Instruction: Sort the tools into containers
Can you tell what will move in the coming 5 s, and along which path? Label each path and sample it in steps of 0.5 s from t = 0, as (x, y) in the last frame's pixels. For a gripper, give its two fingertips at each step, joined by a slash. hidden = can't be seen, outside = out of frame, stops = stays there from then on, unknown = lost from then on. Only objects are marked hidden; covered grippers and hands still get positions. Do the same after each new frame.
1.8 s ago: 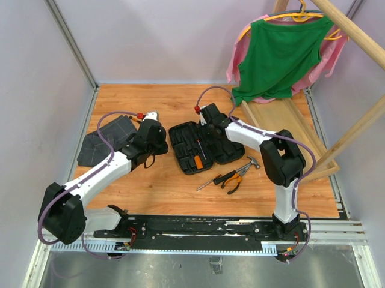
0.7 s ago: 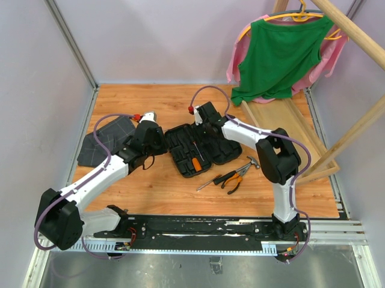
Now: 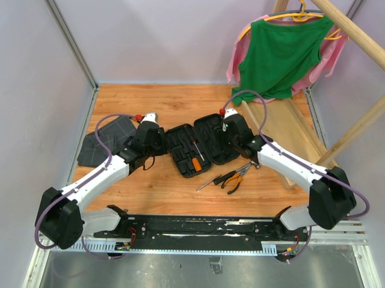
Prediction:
orange-handled pliers: (235, 179) (235, 179) (235, 179) (235, 179) (236, 179) (241, 182) (245, 185) (245, 183) (244, 178) (242, 173) (234, 164)
robot's left gripper: (162, 146)/(169, 145) (180, 156)/(187, 157) (187, 160)/(194, 161) (180, 153)/(187, 153) (169, 147)/(177, 146) (169, 148)/(177, 147) (170, 147)/(177, 147) (170, 147)/(178, 146) (171, 146)/(180, 145) (176, 147)/(185, 146) (187, 149)/(198, 150)
robot's right gripper: (218, 145)/(228, 142) (236, 165)/(248, 166) (241, 176)/(253, 179) (238, 180)/(250, 184) (238, 179)/(247, 181) (243, 180)/(246, 181) (249, 185)/(253, 186) (250, 183)/(253, 184) (248, 178)/(251, 179) (245, 170)/(249, 170) (236, 159)/(240, 159)

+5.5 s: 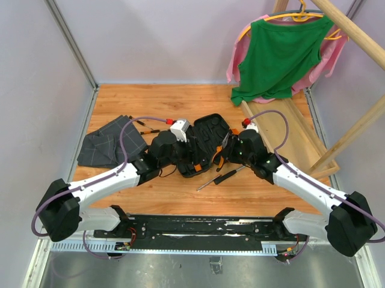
orange-handled pliers: (221, 152) (214, 149) (212, 149) (210, 151) (208, 155) (208, 158) (209, 160) (209, 163) (210, 165) (209, 169) (208, 171)
robot's left gripper: (196, 151)/(207, 154) (201, 154)/(211, 157) (204, 155)/(208, 156) (200, 157)/(203, 158) (198, 158)/(201, 159) (197, 160)/(200, 162) (198, 163)/(201, 165) (199, 167)/(202, 169) (200, 168)/(202, 170) (200, 168)/(202, 171) (197, 159)/(203, 165)
robot's right gripper: (221, 152)/(225, 153) (213, 148)/(216, 149) (211, 147)/(214, 148) (214, 150)/(223, 149) (221, 152)/(230, 143) (217, 171)/(216, 153) (216, 170)/(208, 156) (217, 162)/(209, 149) (216, 159)/(212, 153) (216, 157)/(214, 154) (217, 161)/(216, 157)

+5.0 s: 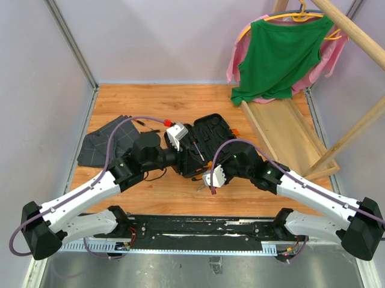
orange-handled pliers: (208, 171) (211, 162) (215, 152) (219, 142) (223, 129) (227, 124) (224, 126) (224, 130) (225, 133) (225, 136) (224, 138)
robot's left gripper: (197, 159)/(203, 165) (169, 143)/(181, 145) (163, 146)/(176, 145) (162, 147)/(174, 145) (164, 149)/(175, 148) (164, 152)/(175, 150) (164, 154)/(174, 153) stops
robot's right gripper: (217, 161)/(216, 157) (215, 164)/(215, 160) (217, 165)/(219, 162) (222, 156)/(225, 154) (226, 144)/(230, 142) (227, 137)/(230, 137) (223, 141)/(226, 140) (224, 144)/(227, 143) (225, 147)/(228, 146) (226, 147)/(231, 146) (228, 142)/(235, 139)

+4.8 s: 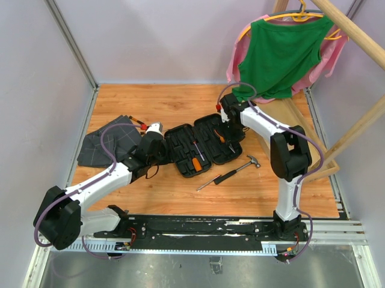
robot's right gripper: (227, 147)/(234, 144) (225, 136)/(232, 133) (222, 139)/(228, 136) (221, 138)/(227, 135) (222, 138)/(227, 136) (223, 140)/(226, 138) (222, 143)/(227, 141) (223, 137)/(226, 136) (221, 139)/(223, 138) (222, 139)/(223, 139) (220, 137)/(226, 135)

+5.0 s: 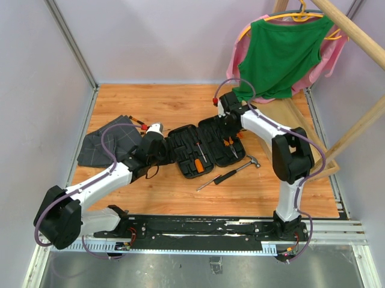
black-handled claw hammer: (238, 170) (238, 170) (238, 170) (238, 170) (238, 170) (239, 171) (241, 174) (245, 178) (249, 187) (243, 178) (236, 174)
robot's left gripper: (166, 156)/(176, 155) (165, 155)/(176, 154) (167, 158)/(177, 157) (170, 160)/(179, 159) (170, 160)/(180, 160) (171, 160)/(180, 160) (171, 160)/(180, 159) (180, 162)/(190, 163) (193, 165)/(202, 167) (206, 164)/(217, 168) (216, 169)/(228, 175)
robot's right gripper: (221, 138)/(226, 136) (230, 139)/(240, 138) (236, 148)/(247, 150) (239, 156)/(249, 160) (241, 161)/(251, 164) (242, 166)/(252, 169) (242, 164)/(249, 166) (248, 167)/(251, 167) (253, 176)/(255, 177) (246, 166)/(248, 167) (234, 162)/(235, 163)

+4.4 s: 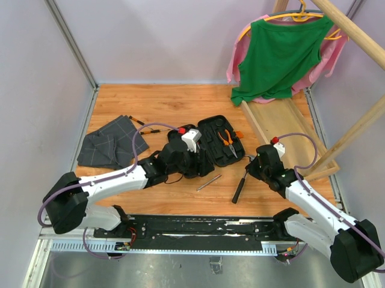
black-handled claw hammer: (244, 178) (237, 175) (230, 171) (224, 167) (219, 163) (211, 158) (206, 153) (202, 143) (203, 140) (206, 149) (209, 157)
robot's left gripper: (203, 164)/(214, 168) (216, 168)/(228, 174) (218, 171)/(230, 176) (224, 173)/(225, 174) (219, 170)/(221, 171) (208, 165)/(210, 166) (202, 162)/(204, 163) (197, 149)/(199, 151) (195, 142)/(197, 145) (196, 149)/(197, 151) (201, 151)/(202, 153)
robot's right gripper: (248, 167)/(249, 167) (235, 163)/(237, 164) (232, 158)/(233, 159) (232, 155)/(233, 156) (230, 148)/(238, 151) (235, 147)/(249, 140) (251, 136)/(266, 142) (237, 128)/(256, 130) (230, 131)/(246, 129) (226, 143)/(239, 137) (220, 153)/(228, 142)

